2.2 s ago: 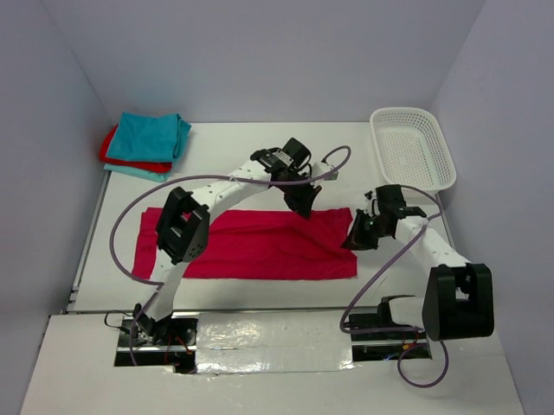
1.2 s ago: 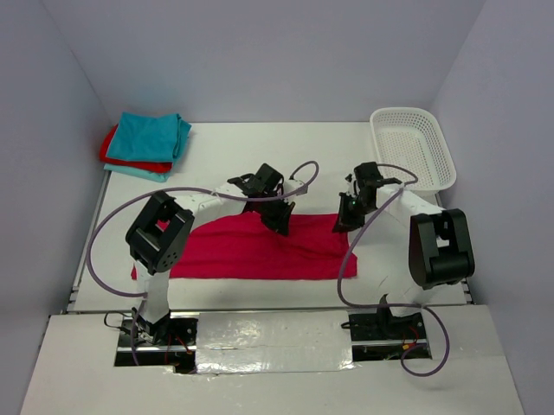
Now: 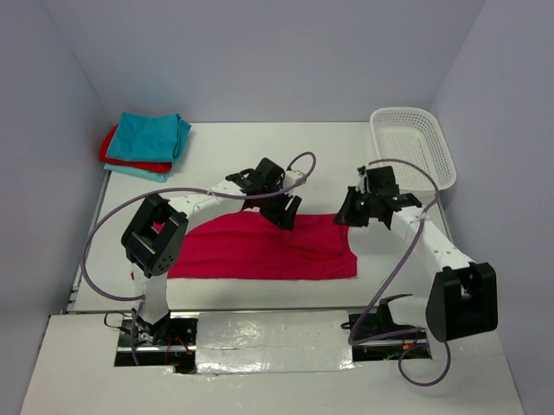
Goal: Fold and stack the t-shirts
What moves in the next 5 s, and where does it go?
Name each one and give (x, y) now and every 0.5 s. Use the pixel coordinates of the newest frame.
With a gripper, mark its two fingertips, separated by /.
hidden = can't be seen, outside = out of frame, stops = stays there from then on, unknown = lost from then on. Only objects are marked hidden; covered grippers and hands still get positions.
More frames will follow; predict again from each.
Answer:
crimson t-shirt: (245, 246) (245, 246) (245, 246) (245, 246) (245, 242) (246, 231) (247, 220) (248, 211) stops
robot's left gripper: (281, 220)/(293, 229) (284, 236)/(285, 236) (281, 221)/(289, 227) (205, 171)/(221, 180) (138, 213)/(159, 214) (131, 201)/(152, 202) (137, 204)/(157, 206) (139, 201)/(159, 203) (128, 216)/(151, 217) (131, 214)/(153, 215) (135, 211)/(155, 213)
robot's right gripper: (333, 221)/(333, 221) (332, 253)/(332, 253) (334, 245)/(342, 249) (342, 254)/(361, 269) (345, 267)/(347, 269) (345, 204)/(345, 204) (326, 154)/(337, 161) (327, 122)/(350, 133) (256, 256)/(270, 263) (208, 283)/(220, 292) (211, 287)/(211, 287)

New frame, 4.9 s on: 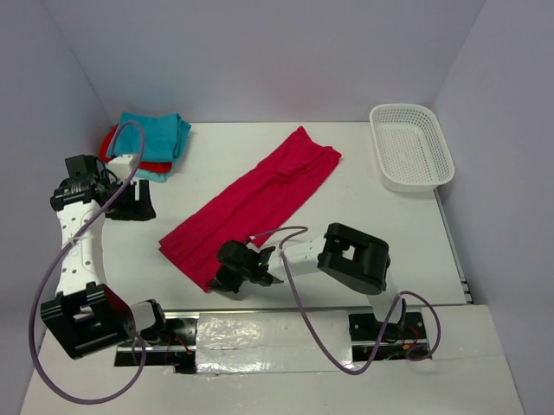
crimson t-shirt: (248, 211) (263, 219) (271, 222) (270, 222) (271, 223) (274, 223) (279, 214) (284, 204) (286, 198) stops
robot's left gripper: (133, 212)/(155, 214) (184, 198)/(197, 213) (204, 264)/(187, 282) (209, 268)/(192, 285) (209, 285)/(209, 285) (225, 286)/(225, 286) (247, 301)/(247, 301) (255, 271)/(255, 271) (256, 219)/(256, 219) (256, 204)/(256, 204) (250, 185)/(255, 191)
robot's right gripper: (209, 286)/(209, 286) (248, 301)/(248, 301) (267, 308)/(268, 309) (264, 308)/(269, 309) (267, 309)/(268, 309) (283, 310)/(283, 310) (307, 313)/(307, 313) (314, 280)/(314, 280) (315, 227)/(315, 227) (314, 214)/(315, 214) (318, 185)/(329, 191)

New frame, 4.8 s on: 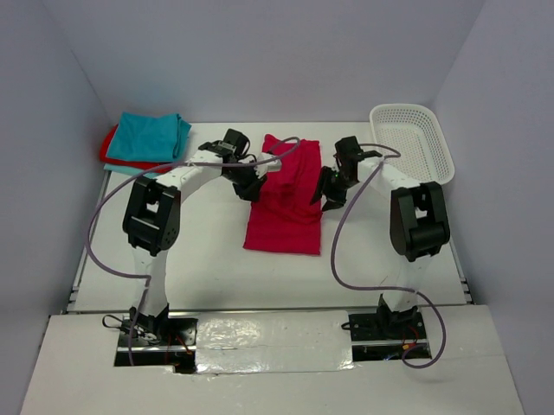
crimson t-shirt: (286, 197) (286, 197) (286, 197) (286, 197) (286, 197) (286, 197) (286, 197) (288, 202) (287, 230) (284, 247) (280, 244)
robot's left gripper: (257, 198)/(258, 201) (242, 172)/(246, 177) (231, 176)/(236, 180) (228, 181)/(234, 185) (238, 199)/(239, 209) (254, 237)/(241, 262) (252, 240)/(248, 250) (248, 252)/(248, 252) (240, 271)/(240, 271) (239, 231)/(239, 231) (242, 209)/(242, 209)
robot's right gripper: (311, 204)/(322, 209) (322, 185)/(324, 185) (281, 233)/(281, 233) (284, 198)/(284, 198) (299, 165)/(309, 164) (310, 249)/(328, 255) (300, 245)/(312, 252) (312, 255)/(312, 255) (325, 278)/(325, 278) (318, 247)/(318, 247) (310, 223)/(310, 223)

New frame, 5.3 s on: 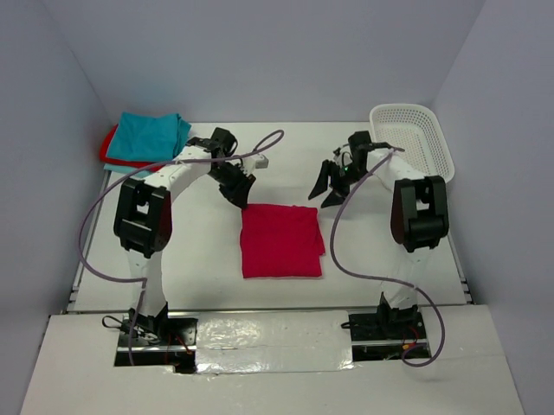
crimson t-shirt: (281, 241) (281, 241) (280, 234) (280, 228) (281, 227) (281, 227) (280, 229) (272, 219) (238, 179) (192, 141) (178, 138)
robot's left gripper: (243, 204)/(246, 208) (234, 179)/(236, 179) (250, 213)/(253, 214) (247, 192)/(253, 196) (230, 201)/(249, 204) (244, 223)/(261, 219) (264, 231)/(268, 228) (260, 223)/(261, 222) (230, 163)/(231, 163) (186, 129)/(187, 129) (165, 113)/(166, 113)
robot's right gripper: (309, 199)/(320, 207) (319, 203)/(319, 203) (304, 215)/(304, 215) (310, 193)/(316, 197) (315, 208)/(327, 213) (302, 222)/(313, 227) (295, 224)/(303, 229) (294, 223)/(304, 229) (299, 217)/(316, 222) (303, 220)/(321, 225) (304, 221)/(322, 226)

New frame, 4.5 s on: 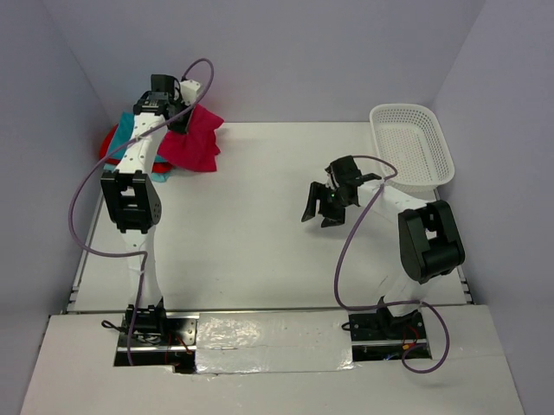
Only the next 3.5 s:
crimson t-shirt: (192, 141) (178, 138) (164, 135) (150, 132) stops
robot's left gripper: (186, 128)/(187, 129) (164, 113)/(166, 113) (136, 117)/(137, 117) (89, 130)/(116, 126) (114, 105)/(143, 108) (158, 228)/(179, 247) (140, 261)/(163, 279) (136, 259)/(160, 275)
robot's right gripper: (303, 220)/(321, 225) (304, 221)/(322, 226) (304, 220)/(322, 225) (304, 219)/(322, 224) (309, 215)/(328, 220) (335, 224)/(355, 231) (335, 237)/(353, 243) (334, 233)/(352, 238)

